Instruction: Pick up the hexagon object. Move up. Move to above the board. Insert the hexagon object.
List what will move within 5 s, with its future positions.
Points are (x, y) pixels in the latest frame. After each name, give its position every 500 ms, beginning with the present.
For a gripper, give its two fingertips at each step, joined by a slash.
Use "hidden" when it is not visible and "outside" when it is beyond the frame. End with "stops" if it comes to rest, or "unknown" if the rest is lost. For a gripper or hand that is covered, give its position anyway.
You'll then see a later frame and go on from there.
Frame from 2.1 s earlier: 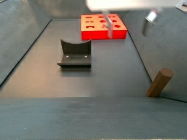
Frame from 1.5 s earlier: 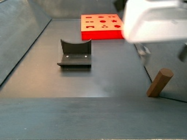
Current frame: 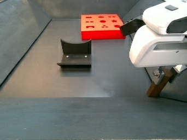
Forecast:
brown hexagonal peg: (160, 83) (158, 82) (159, 81) (164, 75) (171, 64) (178, 49) (183, 36) (184, 33) stops
gripper: (156, 82)/(169, 81) (154, 81)/(167, 79) (156, 80)/(169, 79) (159, 72)/(173, 71) (166, 62)/(181, 61) (176, 45)/outside outside outside stops

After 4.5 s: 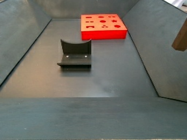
brown hexagonal peg: (184, 33) (184, 33) (184, 33) (184, 33) (184, 33) (170, 21) (148, 5) hidden hidden hidden hidden
gripper: outside outside outside outside outside (172, 7)/outside outside outside outside outside outside

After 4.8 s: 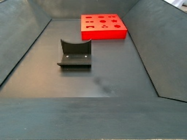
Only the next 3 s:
brown hexagonal peg: hidden hidden (119, 1) (120, 7) (120, 13) (120, 16) (118, 21)
gripper: outside outside outside (117, 2)/(125, 1) (116, 9)/(123, 8) (117, 14)/(124, 13) (115, 18)/(121, 17)

